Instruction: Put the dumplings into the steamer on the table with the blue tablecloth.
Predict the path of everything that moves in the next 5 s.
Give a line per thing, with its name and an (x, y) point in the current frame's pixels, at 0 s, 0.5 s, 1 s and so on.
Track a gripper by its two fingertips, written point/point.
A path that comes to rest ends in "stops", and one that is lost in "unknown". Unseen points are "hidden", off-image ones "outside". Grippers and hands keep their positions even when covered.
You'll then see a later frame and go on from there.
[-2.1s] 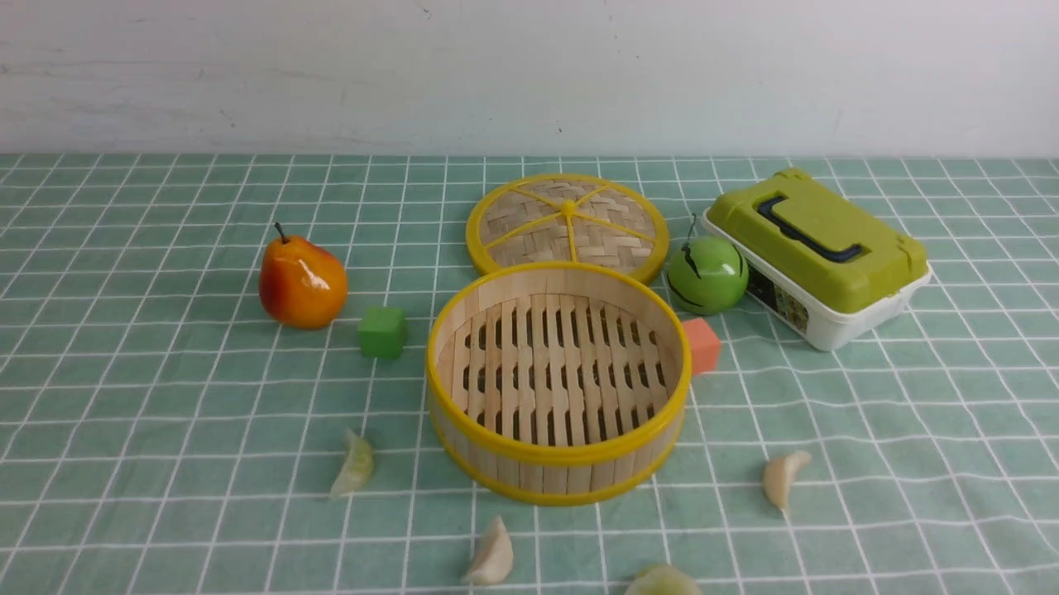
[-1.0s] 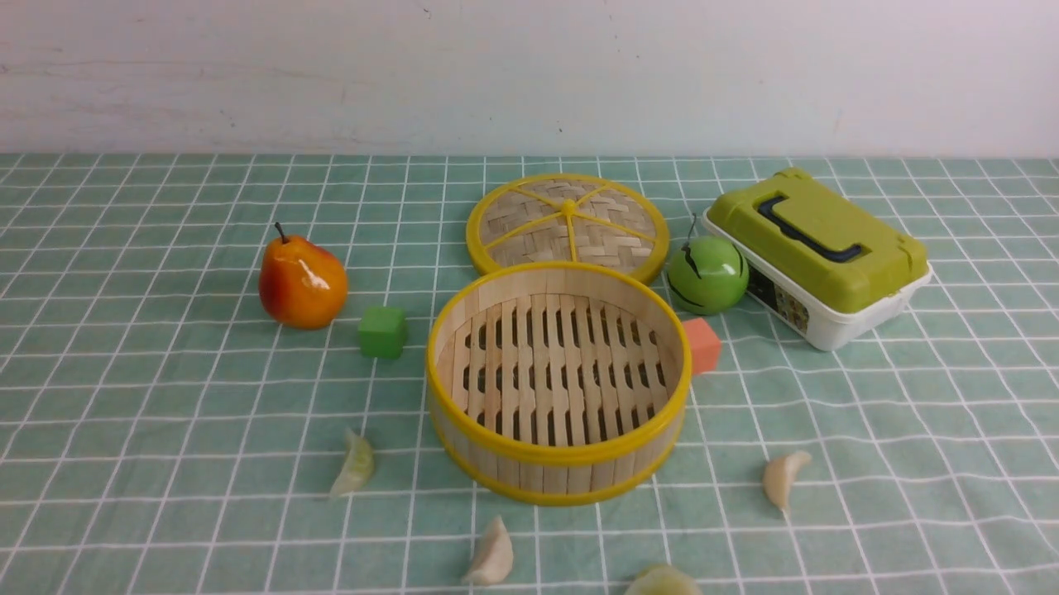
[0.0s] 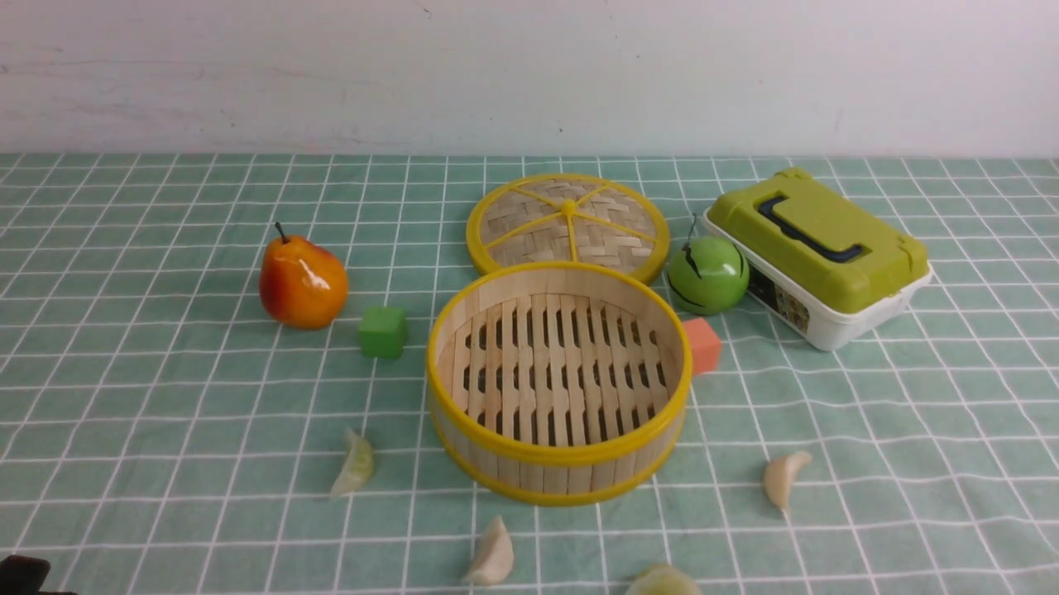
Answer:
pale green dumpling: (352, 466) (352, 466) (352, 466) (352, 466) (351, 457) (347, 433) (494, 388) (611, 352) stops
robot's left gripper: outside/(30, 573) (25, 528)/(33, 501) (94, 486)/(94, 486) (284, 447)/(348, 453) (332, 456)/(397, 467) (345, 440)/(372, 444) (582, 286)/(609, 288) (604, 350)/(642, 356) (566, 212)/(647, 228) (402, 465)/(485, 505) (467, 504)/(543, 539)
robot's right gripper: outside outside (943, 458)/(943, 458) (876, 528)/(876, 528) (887, 518)/(888, 516) (889, 507)/(890, 505) (920, 540)/(922, 537) (1046, 555)/(1051, 550) (1033, 506)/(1040, 500) (1019, 460)/(1029, 451) (1020, 467)/(1031, 458)

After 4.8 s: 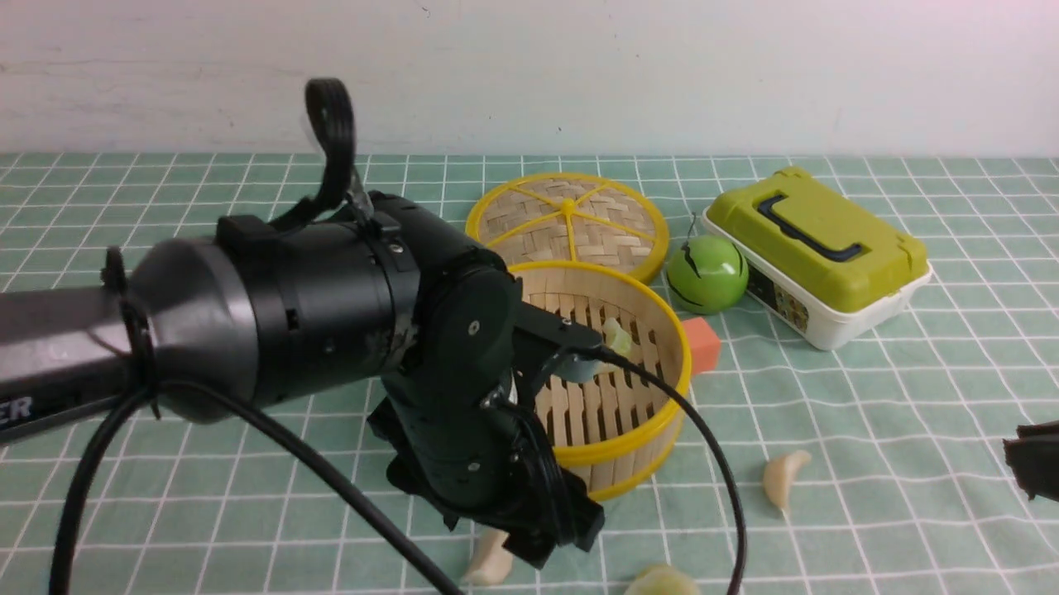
white dumpling: (491, 555) (494, 560) hidden (495, 336) (506, 370) stops
pale green dumpling: (664, 585) (664, 585) (664, 585) (664, 585) (664, 585) (664, 585) (664, 585) hidden (683, 572) (585, 413) (569, 408)
robot's left gripper: (467, 514)/(543, 558) (466, 544)/(536, 568) (479, 553)/(514, 564) (498, 310)/(533, 314) (494, 373)/(539, 379) (449, 180)/(496, 189) (309, 387)/(309, 387) outside outside outside outside
robot's right gripper: (1018, 457)/(1029, 448) (1022, 486)/(1034, 475) (1022, 486)/(1035, 476) (1006, 491)/(1019, 479) (1006, 511)/(1020, 498) (961, 484)/(961, 483) (739, 485)/(743, 479) (652, 589)/(680, 523) (641, 580)/(650, 559) (554, 356)/(572, 341) (540, 400)/(575, 378)

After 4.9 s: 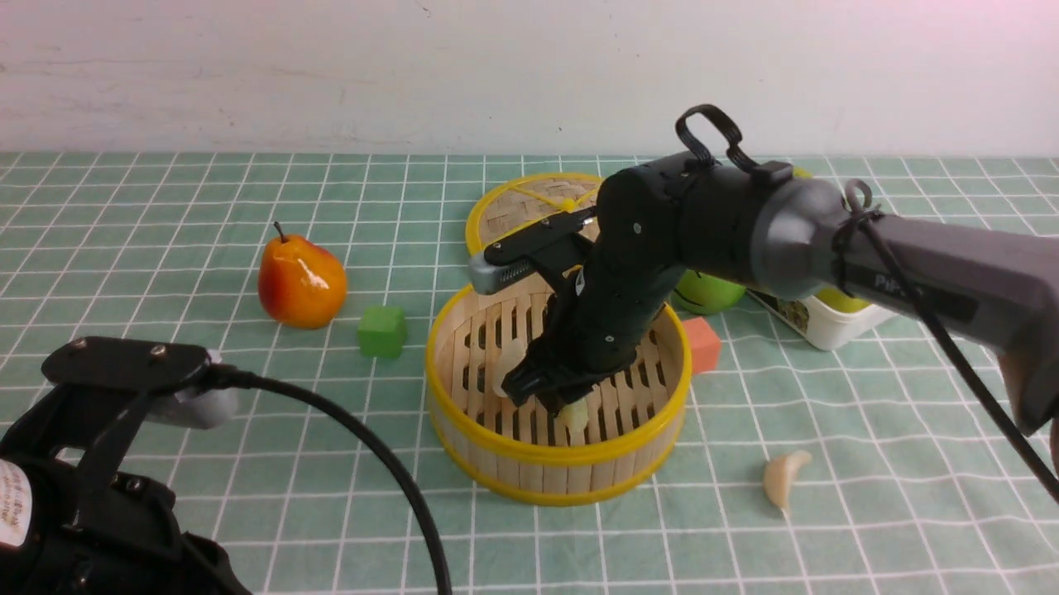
white dumpling: (783, 478) (783, 478) (783, 478) (796, 485) (716, 374) (612, 319) (572, 334) stops
robot's left gripper: outside outside outside outside (257, 592)/outside outside outside outside stops
robot's right gripper: (546, 401)/(569, 387) (620, 365)/(680, 323) (775, 443)/(838, 436) (753, 475)/(802, 472) (732, 369)/(758, 364) (570, 295)/(593, 291) (545, 320)/(587, 312) (624, 152)/(630, 150) (862, 232)/(863, 232) (885, 303)/(887, 302) (932, 322)/(932, 322)

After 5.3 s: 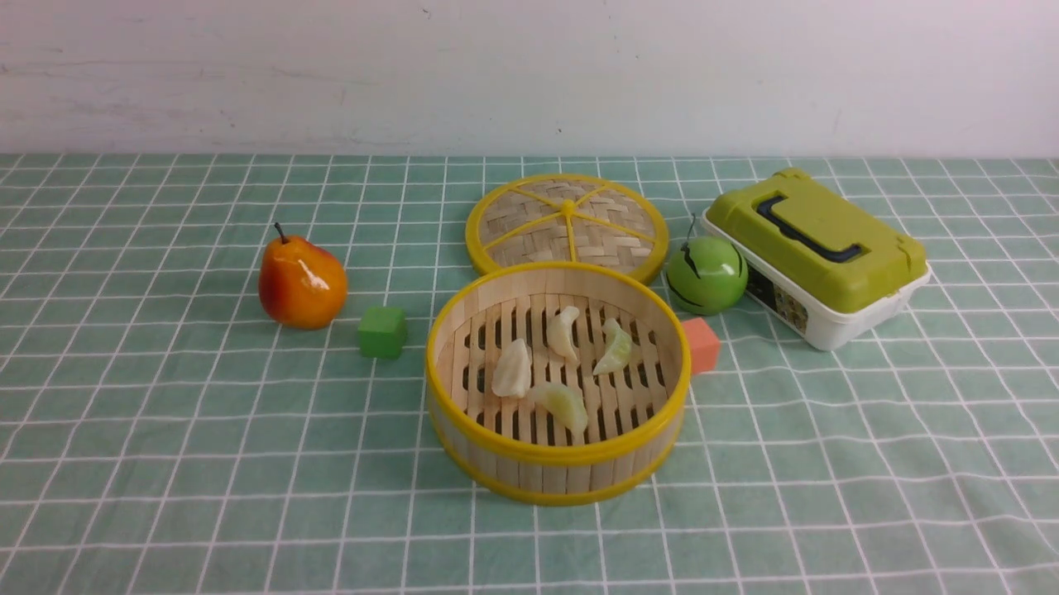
robot's left gripper: outside outside outside outside outside (117, 515)/(117, 515) outside outside stops

